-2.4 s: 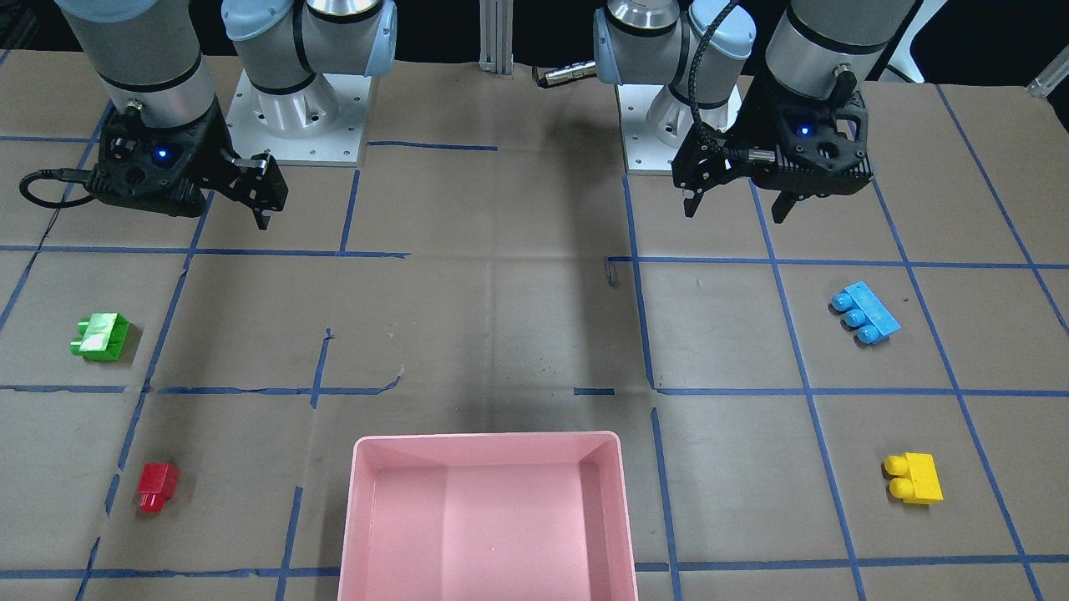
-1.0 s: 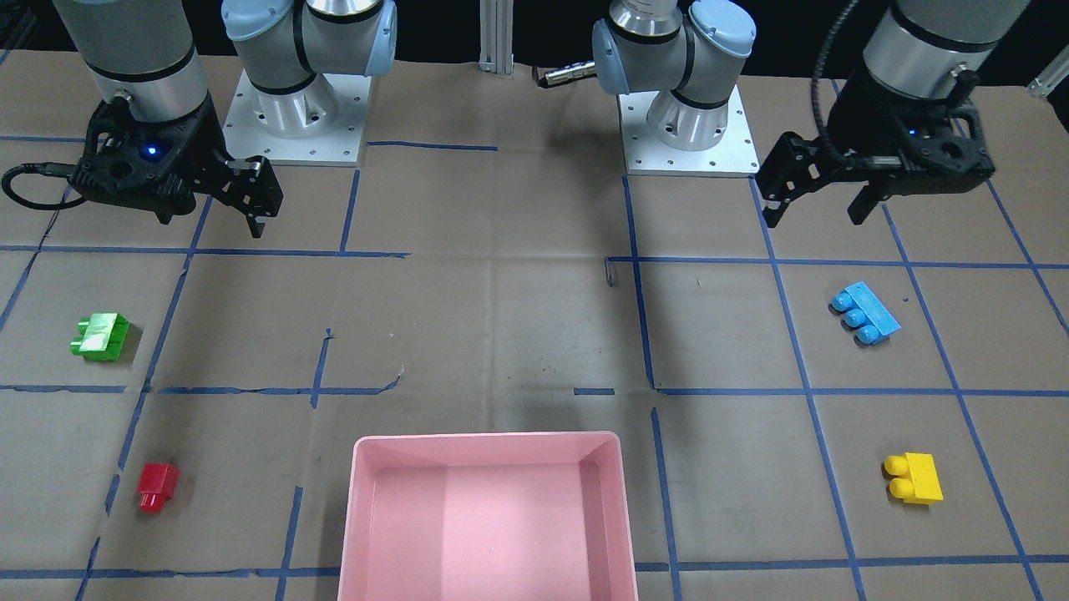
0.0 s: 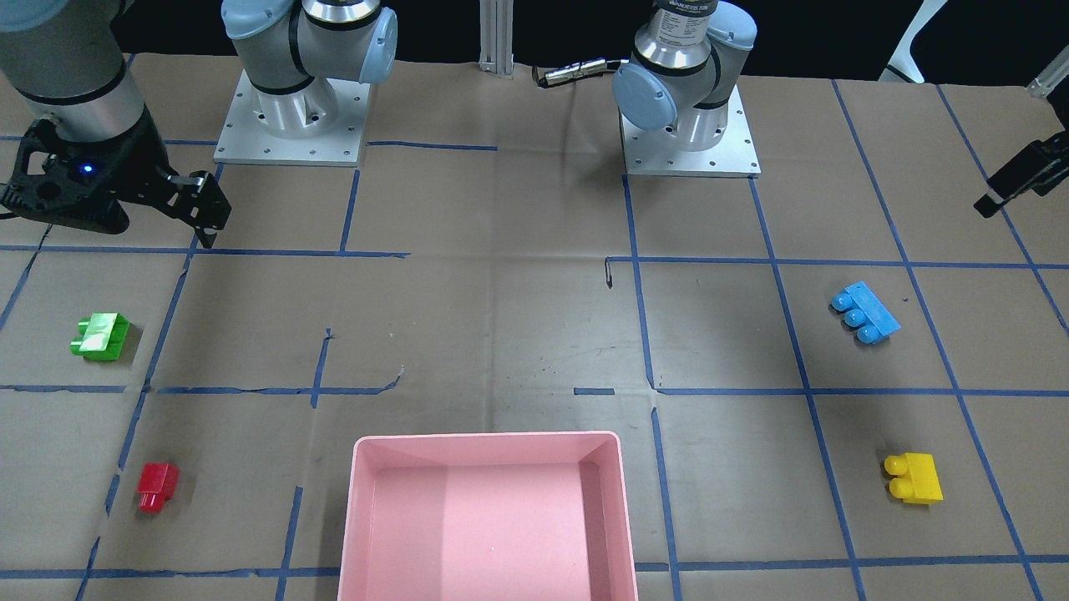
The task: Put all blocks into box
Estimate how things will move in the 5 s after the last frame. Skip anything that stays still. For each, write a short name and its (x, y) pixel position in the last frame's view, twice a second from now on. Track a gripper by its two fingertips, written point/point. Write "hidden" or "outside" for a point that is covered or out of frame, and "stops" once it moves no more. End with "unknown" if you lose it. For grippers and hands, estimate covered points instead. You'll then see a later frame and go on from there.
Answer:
green block: (100, 337) (100, 337) (100, 337) (100, 337) (100, 337) (100, 339) (97, 339) (89, 332) (81, 324) (148, 358) (287, 432)
blue block: (865, 312) (865, 312) (865, 312) (865, 312) (865, 312) (865, 312) (876, 311) (926, 307) (975, 303) (969, 334) (912, 399)
robot's left gripper: (1028, 193)/(978, 214) (974, 218)/(934, 242) (937, 276)/(898, 301) (907, 299)/(871, 322) (889, 313)/(853, 334) (886, 320)/(852, 338) (880, 322)/(856, 335) (889, 319)/(864, 332) (966, 313)/(938, 328) (1032, 333)/(996, 344) (1003, 400)/(957, 407)
robot's right gripper: (204, 242)/(122, 228) (107, 246)/(24, 236) (79, 266)/(9, 258) (110, 283)/(49, 276) (114, 319)/(55, 313) (117, 336)/(60, 330) (124, 340)/(70, 335) (115, 340)/(77, 336) (76, 316)/(28, 315) (222, 357)/(163, 373) (453, 489)/(399, 523)

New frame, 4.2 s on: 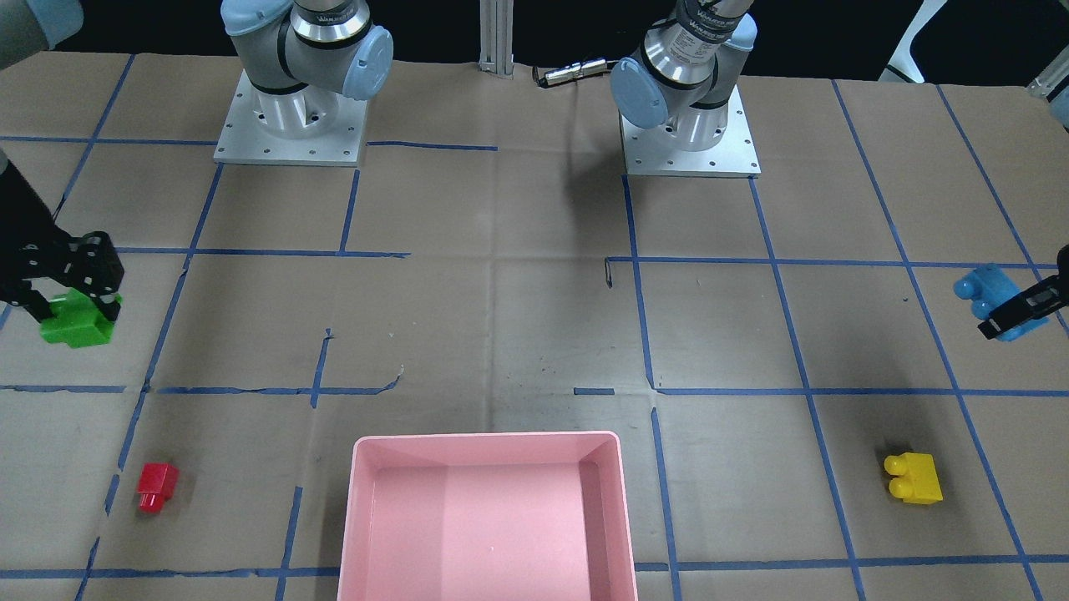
green block: (77, 321) (216, 394) (356, 468) (495, 542) (498, 542) (492, 538) stops
blue block: (999, 300) (941, 366) (883, 432) (825, 497) (748, 524) (670, 549) (592, 573) (583, 578) stops
robot's left gripper: (1011, 318)/(980, 332) (1021, 358)/(980, 367) (973, 455)/(923, 460) (836, 530)/(783, 535) (653, 515)/(599, 521) (597, 571)/(542, 577) (645, 539)/(561, 550) (813, 434)/(724, 452) (1037, 390)/(954, 394) (1066, 428)/(996, 430) (989, 497)/(928, 496)
robot's right gripper: (119, 321)/(63, 327) (352, 429)/(294, 457) (496, 499)/(437, 540) (462, 480)/(380, 528) (258, 406)/(167, 427) (146, 413)/(62, 414) (182, 434)/(114, 428) (199, 468)/(134, 464) (199, 479)/(139, 475) (195, 479)/(147, 476) (166, 481)/(141, 480)

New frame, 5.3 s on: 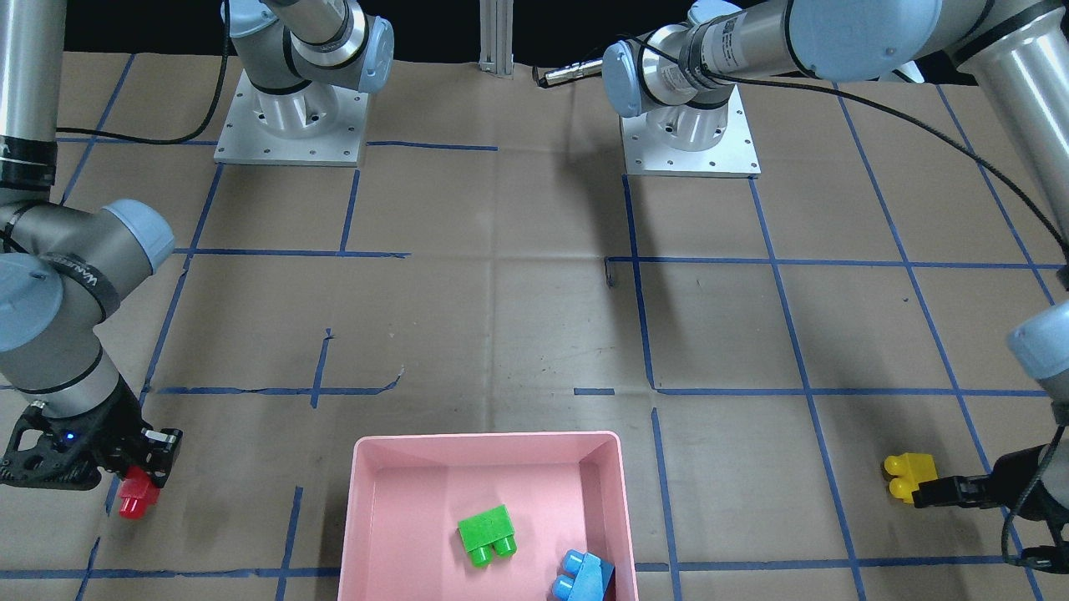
red block: (137, 492) (296, 479) (402, 485) (478, 503) (526, 517) hidden hidden hidden hidden hidden (586, 519)
yellow block: (914, 477) (914, 477) (916, 481) (920, 486) (1002, 473) (843, 501) (664, 532) (575, 546) (559, 547) (544, 547) (536, 548)
robot's left gripper: (953, 496)/(896, 494) (940, 485)/(884, 480) (931, 477)/(883, 472) (945, 482)/(906, 477) (1013, 466)/(967, 462) (911, 487)/(859, 487) (679, 509)/(625, 508) (584, 549)/(535, 548) (609, 539)/(530, 538) (655, 451)/(569, 449) (747, 342)/(656, 332)
robot's right gripper: (163, 475)/(135, 474) (290, 448)/(259, 450) (466, 481)/(438, 482) (503, 485)/(476, 487) (514, 487)/(447, 494) (436, 417)/(350, 422) (335, 294)/(245, 301) (303, 189)/(210, 193) (304, 183)/(214, 186) stops

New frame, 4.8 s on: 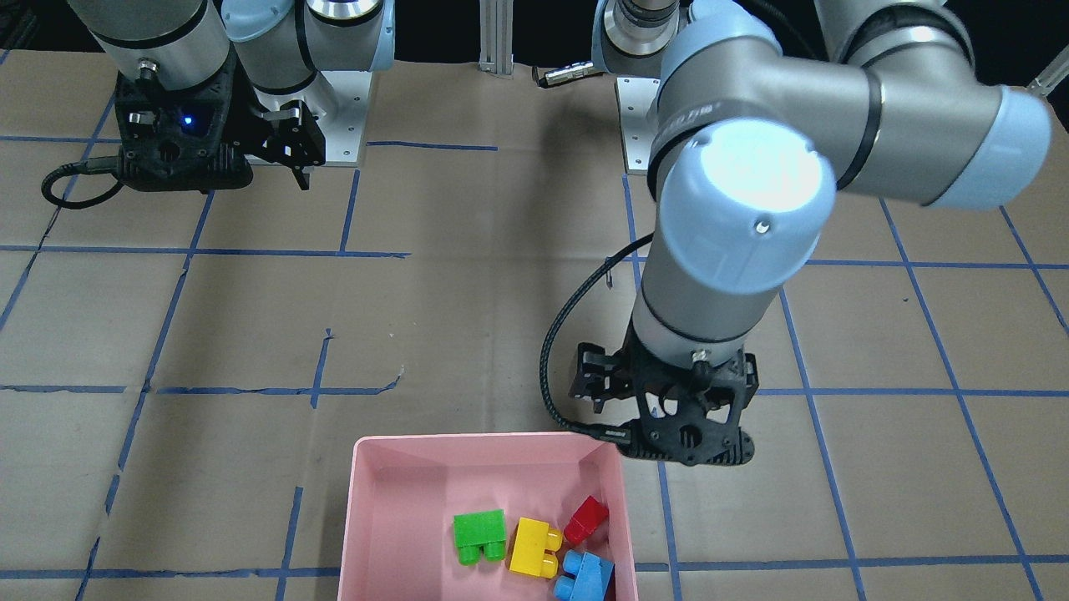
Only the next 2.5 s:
robot's left gripper: (696, 406)/(606, 400) (780, 274)/(692, 262) (780, 215)/(699, 204) (775, 205)/(695, 196) stops

